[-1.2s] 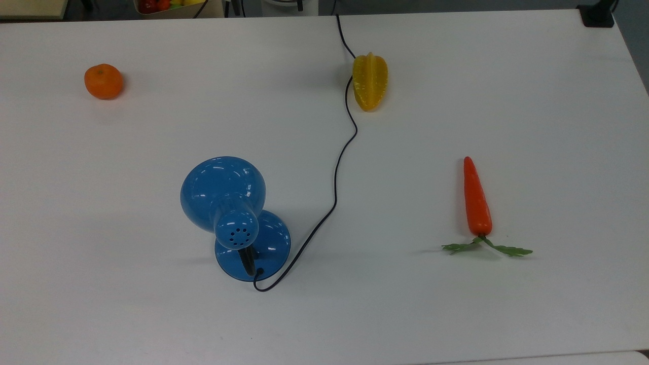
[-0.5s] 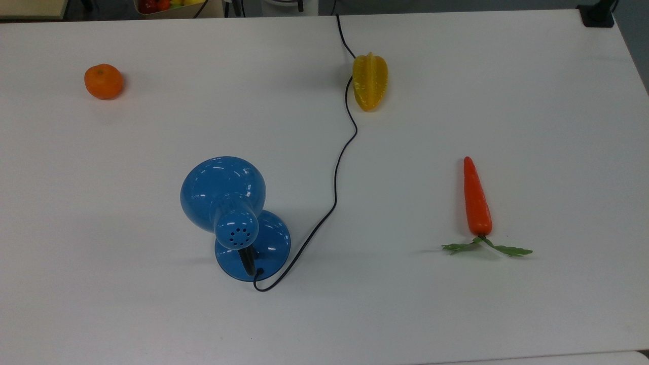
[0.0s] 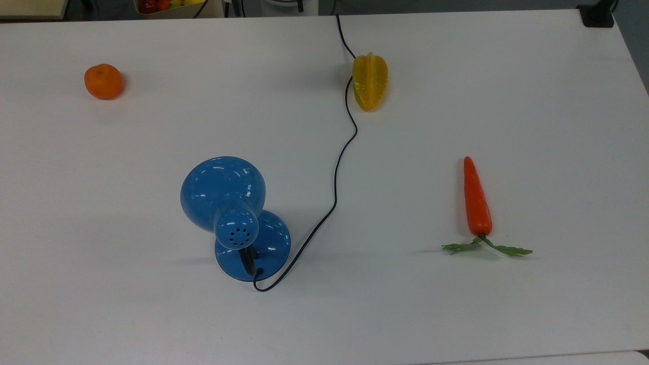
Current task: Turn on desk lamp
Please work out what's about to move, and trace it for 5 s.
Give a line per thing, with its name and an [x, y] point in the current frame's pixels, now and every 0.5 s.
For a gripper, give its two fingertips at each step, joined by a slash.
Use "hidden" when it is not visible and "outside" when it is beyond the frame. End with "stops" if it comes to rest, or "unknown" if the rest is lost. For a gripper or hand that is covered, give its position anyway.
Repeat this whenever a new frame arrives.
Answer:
black two-finger gripper: [237, 15]/[300, 11] [246, 19]/[294, 16] [261, 25]/[279, 23] [269, 27]/[275, 26] [267, 45]/[272, 44] [257, 92]/[262, 92] [246, 142]/[251, 142] [241, 184]/[246, 184] [241, 205]/[246, 205] [242, 217]/[247, 217] [242, 221]/[247, 221]

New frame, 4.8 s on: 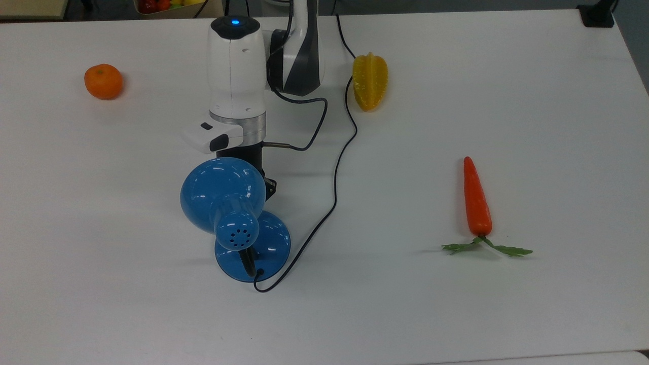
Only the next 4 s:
black two-finger gripper: [242, 220]/[247, 220] [242, 222]/[247, 222] [242, 223]/[247, 223] [242, 223]/[247, 223] [242, 211]/[247, 211] [245, 155]/[252, 155] [232, 80]/[263, 79] [216, 35]/[272, 34] outside

